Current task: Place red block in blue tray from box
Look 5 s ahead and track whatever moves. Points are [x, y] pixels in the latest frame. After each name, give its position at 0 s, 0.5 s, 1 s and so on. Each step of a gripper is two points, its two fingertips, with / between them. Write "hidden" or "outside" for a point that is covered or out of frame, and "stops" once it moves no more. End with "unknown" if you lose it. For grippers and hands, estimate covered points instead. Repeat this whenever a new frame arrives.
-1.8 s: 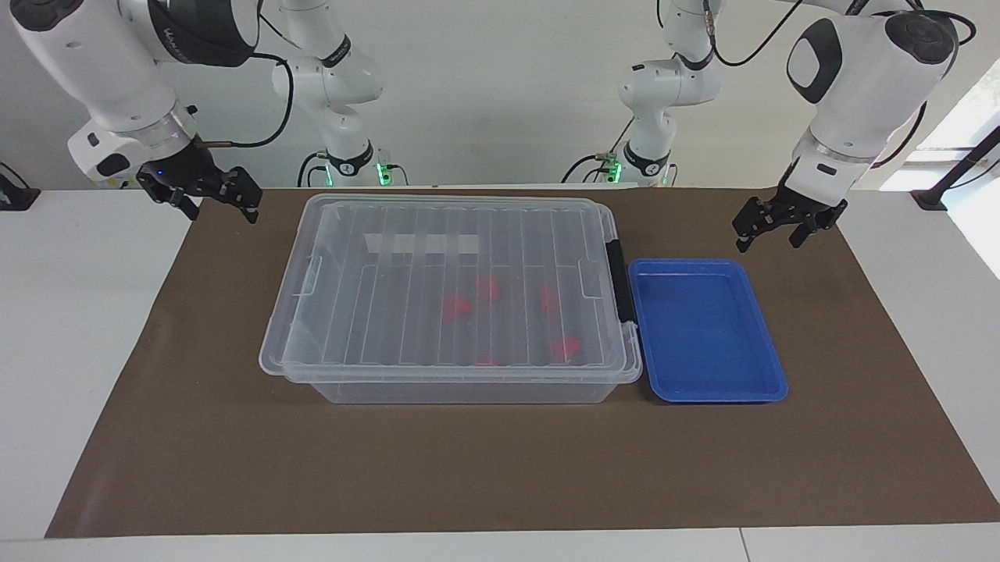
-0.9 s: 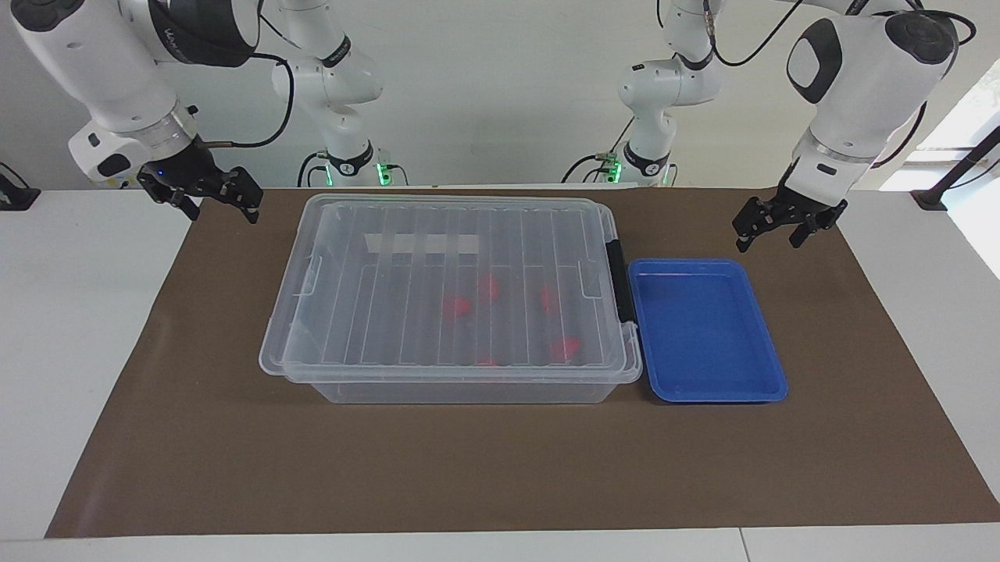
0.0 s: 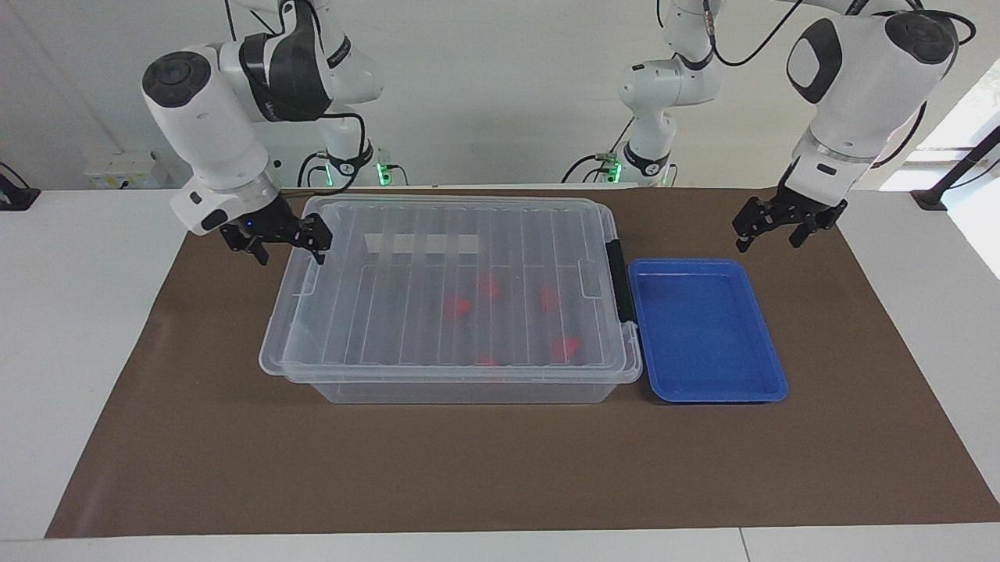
clear plastic box lid: [453, 281] [453, 281] [453, 281] [453, 281] [430, 281] [413, 281] [398, 281] [387, 281] stops
robot's left gripper: [748, 247]/[798, 241] [748, 247]/[798, 241] [748, 247]/[798, 241] [748, 247]/[798, 241] [748, 246]/[797, 241] [747, 246]/[797, 241] [744, 246]/[794, 241] [739, 247]/[790, 242] [715, 248]/[766, 245] [706, 251]/[757, 248] [698, 256]/[748, 253]
robot's right gripper: [263, 255]/[316, 255] [274, 267]/[324, 267] [268, 267]/[316, 267] [255, 269]/[303, 269] [237, 271]/[284, 269] [210, 269]/[258, 266] [192, 269]/[241, 265] [172, 265]/[222, 261] [164, 264]/[214, 260] [180, 263]/[229, 263] [193, 264]/[241, 265]

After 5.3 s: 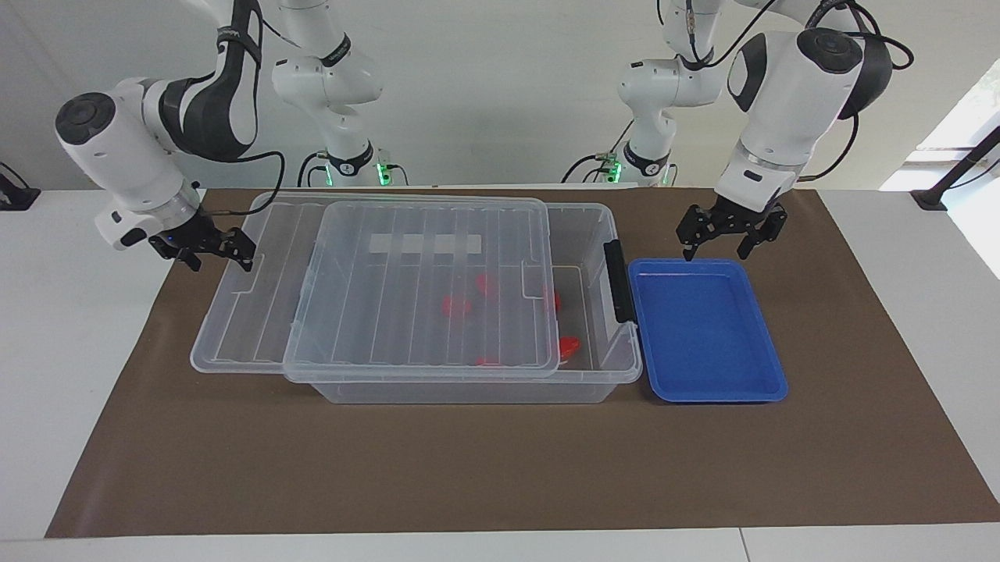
clear plastic box lid: [387, 281] [386, 281] [375, 281] [362, 280] [352, 279] [342, 279] stops
red block: [550, 298] [550, 298] [550, 298] [550, 298] [550, 298] [550, 298] [550, 298] [550, 298] [551, 294] [563, 283] [612, 262]
robot's left gripper: [693, 257]/[744, 254] [674, 254]/[725, 251] [643, 259]/[691, 255] [603, 262]/[649, 257] [563, 273]/[605, 266] [547, 287]/[587, 279] [539, 301]/[575, 293] [533, 307]/[568, 300] [540, 308]/[554, 305] [550, 279]/[565, 276] [591, 252]/[607, 248]
robot's right gripper: [199, 266]/[247, 267] [201, 272]/[249, 272] [179, 275]/[230, 272] [160, 274]/[211, 269] [151, 273]/[203, 268] [141, 271]/[194, 266] [140, 271]/[193, 266] [151, 258]/[208, 253] [188, 245]/[245, 239] [199, 239]/[256, 234] [201, 238]/[258, 235]

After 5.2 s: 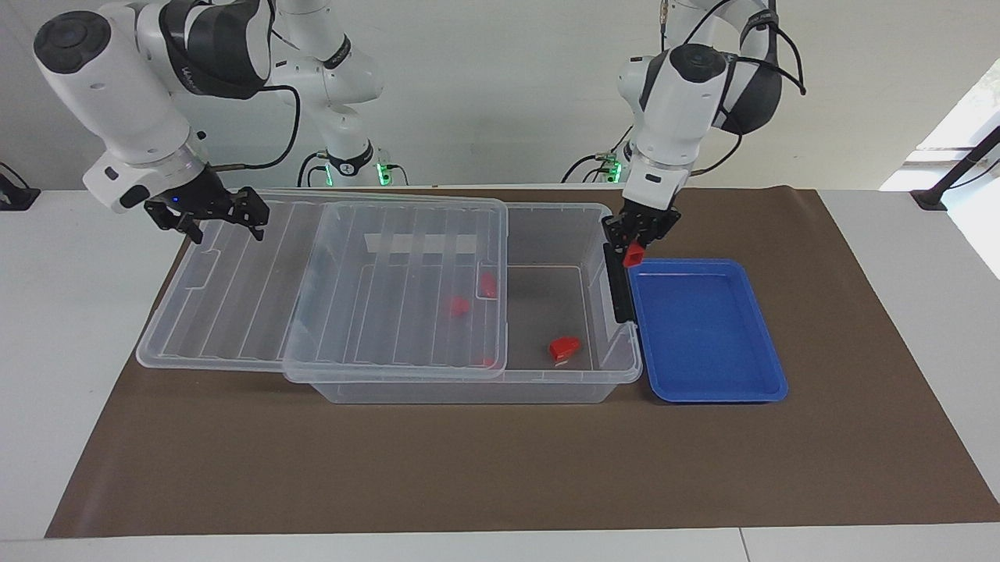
clear plastic box lid: [339, 279] [339, 279] [339, 279] [339, 279] [339, 279] [339, 279] [346, 279] [370, 279] [394, 280] [413, 281] [424, 281]
red block: [633, 253] [692, 297] [698, 321] [704, 327] stops
robot's left gripper: [626, 261]/[642, 257] [683, 301]/[699, 298] [690, 327]/[705, 326] [692, 331]/[715, 330] [698, 318]/[741, 315] [727, 277]/[775, 272] [748, 243]/[797, 236] stops
robot's right gripper: [201, 238]/[258, 235] [201, 238]/[258, 235] [200, 238]/[257, 235] [169, 262]/[206, 259] [149, 265]/[150, 265] [163, 275]/[163, 275] [177, 276]/[177, 276] [198, 278]/[198, 278] [223, 282]/[224, 282] [245, 286]/[245, 286] [256, 285]/[257, 285]

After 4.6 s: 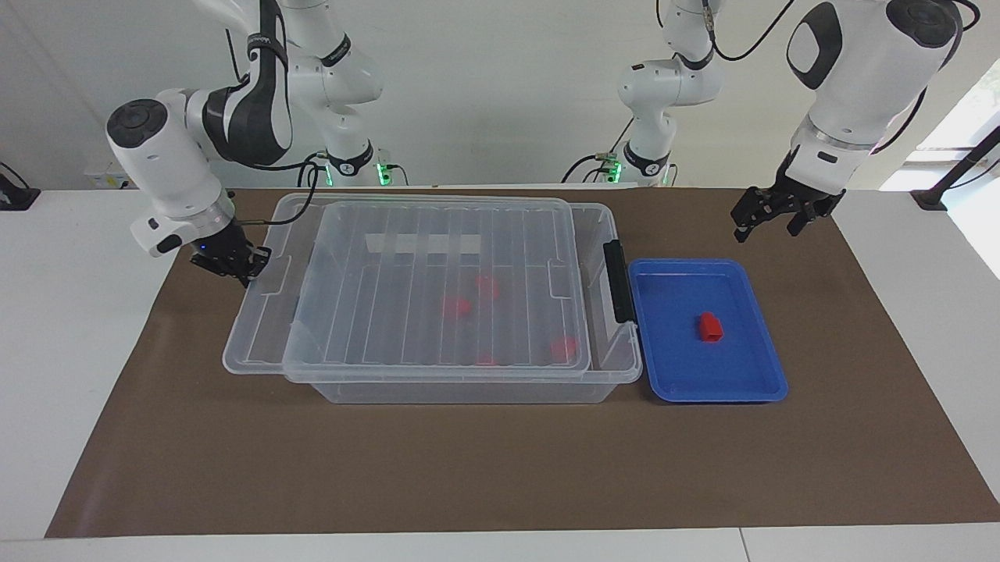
clear plastic box lid: [417, 281] [426, 281] [439, 281] [441, 281] [446, 281] [455, 281] stops
robot's right gripper: [248, 285]/[248, 285] [257, 285]/[258, 285] [272, 285]/[272, 285] [274, 284]/[274, 284] [275, 284]/[275, 284] [288, 284]/[289, 284] [287, 282]/[287, 282] [265, 255]/[265, 255] [240, 233]/[246, 234] [214, 228]/[263, 233] [212, 226]/[267, 231]

